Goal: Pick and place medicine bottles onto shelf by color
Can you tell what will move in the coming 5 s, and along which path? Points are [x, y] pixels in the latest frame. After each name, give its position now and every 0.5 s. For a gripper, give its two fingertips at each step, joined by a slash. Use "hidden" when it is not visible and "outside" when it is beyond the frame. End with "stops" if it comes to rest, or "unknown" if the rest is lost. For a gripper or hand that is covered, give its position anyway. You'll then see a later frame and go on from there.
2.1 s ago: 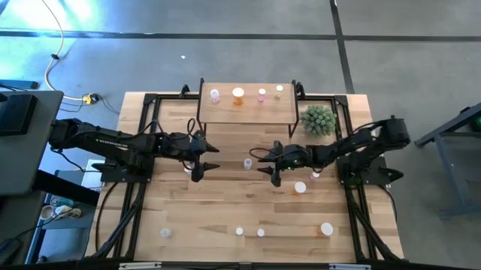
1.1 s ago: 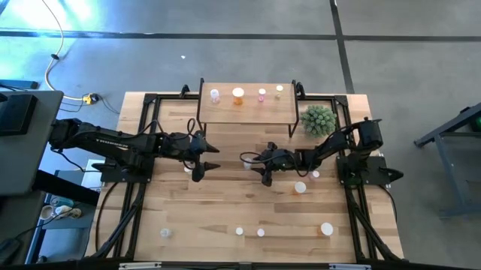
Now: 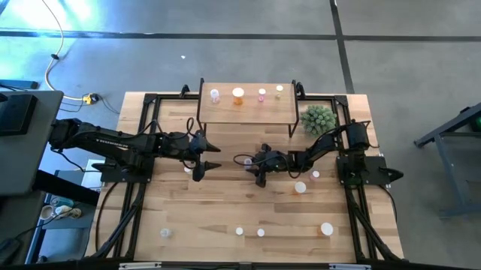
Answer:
pale purple medicine bottle: [248, 164] [245, 164] [230, 164] [222, 158] [221, 157] [221, 156] [221, 155] [220, 153] [219, 136] [215, 113] [212, 105]
robot's left gripper: [221, 152]/[221, 165] [221, 152]/[221, 165] [219, 149]/[220, 163] [220, 150]/[221, 163] [221, 150]/[222, 163] [222, 153]/[222, 161] [222, 154]/[222, 160] [221, 151]/[222, 157] [222, 134]/[224, 140] [213, 105]/[216, 110] [213, 101]/[216, 106]
robot's right gripper: [245, 170]/[247, 162] [243, 169]/[244, 164] [229, 170]/[229, 164] [220, 165]/[221, 159] [219, 164]/[220, 158] [219, 164]/[220, 158] [220, 165]/[220, 157] [224, 159]/[226, 150] [237, 149]/[239, 139] [247, 136]/[250, 125] [247, 134]/[250, 124]

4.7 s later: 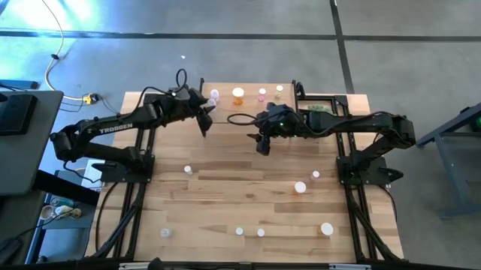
robot's left gripper: [211, 101]/[215, 106] [213, 105]/[216, 111] [212, 103]/[216, 108] [211, 103]/[216, 109] [210, 99]/[216, 106] [201, 97]/[207, 106] [199, 106]/[204, 116] stops
robot's right gripper: [247, 135]/[250, 124] [247, 134]/[250, 124] [248, 135]/[251, 124] [248, 135]/[252, 125] [249, 136]/[252, 125] [264, 137]/[267, 126] [281, 147]/[285, 137] [299, 169]/[304, 158] [299, 183]/[306, 173] [295, 187]/[302, 177] [294, 190]/[301, 180]

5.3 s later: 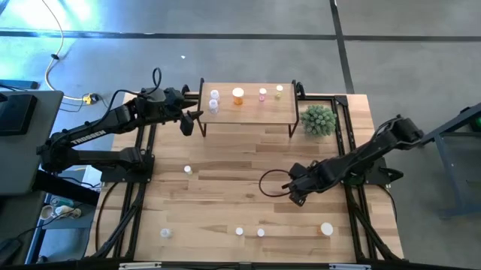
orange medicine bottle: hidden hidden hidden hidden [266, 141] [261, 105] [254, 107] stops
robot's right gripper: [295, 191]/[302, 180] [296, 193]/[303, 182] [297, 191]/[302, 184] [284, 186]/[289, 178] [262, 145]/[267, 137] [263, 103]/[270, 97] [252, 111]/[258, 103] stops

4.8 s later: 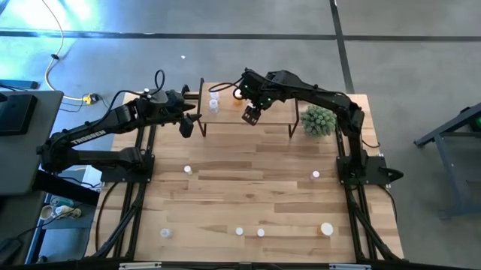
orange medicine bottle: [253, 110] [253, 110] [253, 110] [253, 110] [253, 110] [253, 110] [250, 110] [248, 110] [245, 110] [241, 111] [240, 111]
robot's right gripper: [250, 113]/[256, 104] [250, 112]/[256, 103] [260, 111]/[265, 100] [274, 128]/[279, 118] [262, 122]/[268, 115] [261, 113]/[266, 109] [257, 110]/[260, 108] [255, 109]/[257, 108] [250, 110]/[251, 109] [245, 107]/[246, 106] [250, 111]/[251, 110]

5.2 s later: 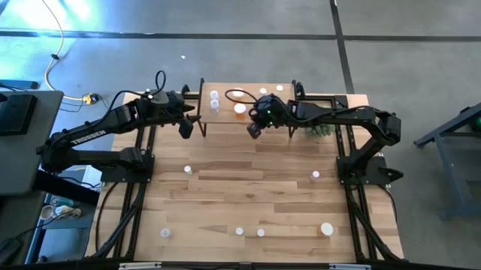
robot's left gripper: [195, 108]/[201, 116] [195, 108]/[201, 116] [195, 108]/[201, 116] [195, 108]/[201, 116] [195, 108]/[201, 116] [194, 109]/[200, 117] [197, 120]/[201, 129] [198, 136]/[203, 144] [199, 143]/[203, 153] [201, 151]/[206, 160] [201, 151]/[206, 160]
robot's right gripper: [251, 118]/[252, 117] [243, 120]/[244, 118] [242, 113]/[243, 112] [234, 119]/[235, 118] [236, 113]/[237, 112] [236, 118]/[236, 116] [250, 131]/[251, 129] [265, 157]/[265, 155] [260, 180]/[260, 178] [254, 198]/[250, 190] [247, 216]/[242, 206]

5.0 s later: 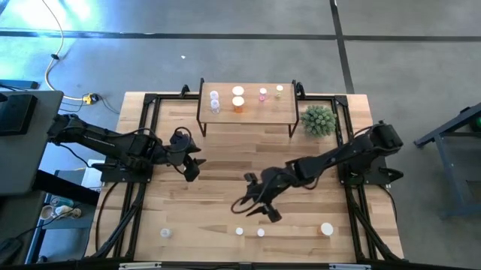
small white-capped green bottle: [240, 231] [240, 231] [240, 231] hidden hidden hidden hidden hidden [253, 174] [275, 119] [283, 103]
robot's right gripper: [247, 216]/[242, 206] [245, 234]/[238, 225] [242, 236]/[235, 227] [243, 237]/[237, 228] [241, 238]/[235, 229] [241, 237]/[236, 231] [242, 233]/[237, 227] [243, 218]/[239, 212] [251, 180]/[249, 174] [270, 122]/[271, 116] [279, 104]/[281, 99]

